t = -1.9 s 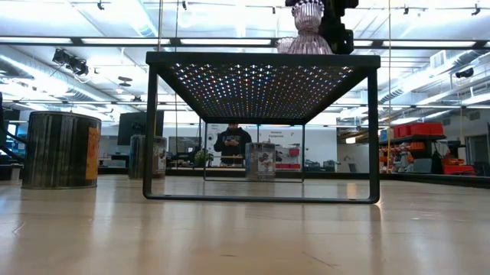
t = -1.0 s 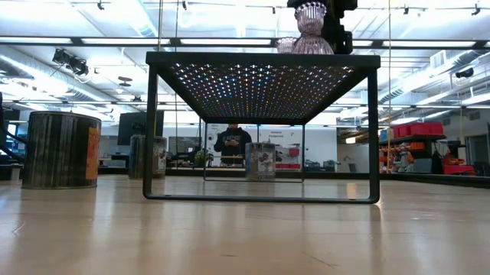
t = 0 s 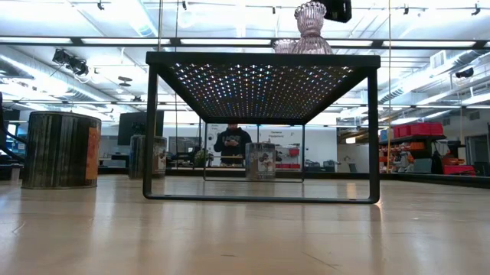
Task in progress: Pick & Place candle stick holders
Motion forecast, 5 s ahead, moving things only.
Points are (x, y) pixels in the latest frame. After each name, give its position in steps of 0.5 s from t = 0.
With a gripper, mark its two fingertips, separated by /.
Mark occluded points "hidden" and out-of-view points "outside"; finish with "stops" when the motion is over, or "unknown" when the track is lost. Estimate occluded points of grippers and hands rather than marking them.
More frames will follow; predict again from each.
robot's right gripper: outside/(301, 15) (293, 34)/(305, 51) (280, 65)/(287, 78) (273, 60)/(283, 70) (280, 71)/(299, 82) (263, 94)/(284, 107) (249, 104)/(268, 118) (231, 75)/(247, 97) (225, 57)/(237, 81) (216, 53)/(228, 77) (235, 91)/(254, 107)

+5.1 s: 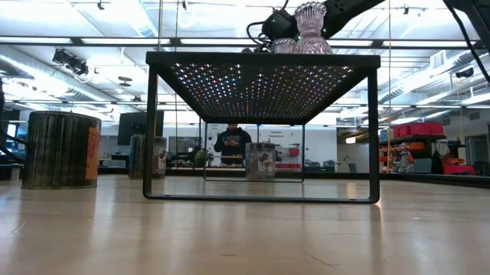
silver labelled tin can: (260, 161) (260, 161) (260, 161) (260, 161) (260, 161) (260, 161) (260, 161) (260, 161) (263, 161) (274, 159) (277, 162)
robot's right gripper: (236, 93)/(255, 108) (245, 120)/(267, 133) (251, 128)/(274, 138) (248, 135)/(272, 144) (256, 139)/(279, 146) (255, 134)/(278, 140) (265, 138)/(290, 139) (265, 146)/(289, 147) (273, 149)/(297, 148) (288, 153)/(311, 149) (300, 158)/(322, 154)

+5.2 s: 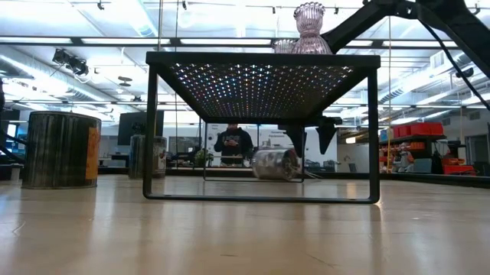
robot's right gripper: (300, 158)/(322, 154) (269, 114)/(289, 125) (267, 111)/(281, 121) (274, 140)/(289, 143) (267, 146)/(283, 153) (272, 154)/(287, 160) (273, 155)/(286, 159) (284, 157)/(284, 157) (280, 147)/(288, 150) (266, 132)/(279, 141) (267, 145)/(282, 152)

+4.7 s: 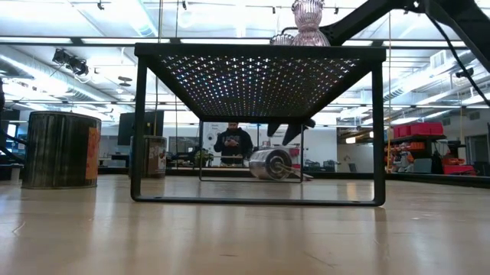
silver labelled tin can: (270, 164) (273, 164) (269, 164) (268, 164) (260, 164) (257, 164) (258, 164) (261, 164) (279, 164) (288, 165) (288, 165)
robot's right gripper: (268, 136)/(282, 144) (267, 148)/(283, 155) (265, 155)/(283, 162) (264, 156)/(282, 164) (256, 156)/(275, 165) (256, 164)/(274, 172) (259, 164)/(274, 170) (271, 160)/(279, 164) (307, 169)/(312, 170) (312, 166)/(316, 166) (310, 137)/(314, 137)

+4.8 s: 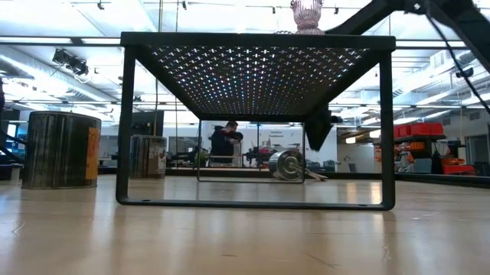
silver labelled tin can: (287, 165) (288, 165) (289, 165) (289, 165) (289, 165) (289, 165) (289, 165) (289, 165) (288, 165) (295, 165) (302, 165)
robot's right gripper: (313, 152)/(317, 152) (297, 131)/(300, 132) (288, 126)/(292, 129) (292, 129)/(299, 132) (280, 123)/(297, 132) (268, 116)/(289, 129) (268, 118)/(289, 130) (273, 142)/(298, 150) (275, 158)/(303, 163) (277, 159)/(305, 165) (293, 163)/(320, 165)

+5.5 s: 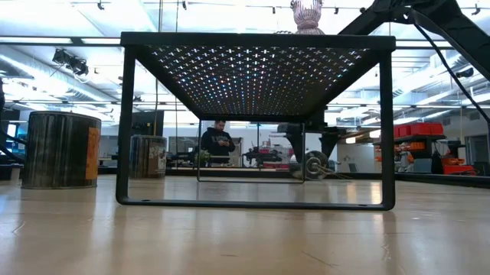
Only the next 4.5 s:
silver labelled tin can: (309, 165) (303, 165) (296, 165) (288, 164) (285, 165) (289, 165) (304, 140) (321, 108) hidden (309, 10)
robot's right gripper: (300, 165)/(324, 165) (297, 165)/(316, 164) (285, 164)/(309, 164) (277, 161)/(301, 162) (280, 164)/(304, 165) (288, 165)/(307, 165) (301, 155)/(319, 154) (322, 120)/(333, 120) (336, 68)/(343, 71) (326, 7)/(330, 19)

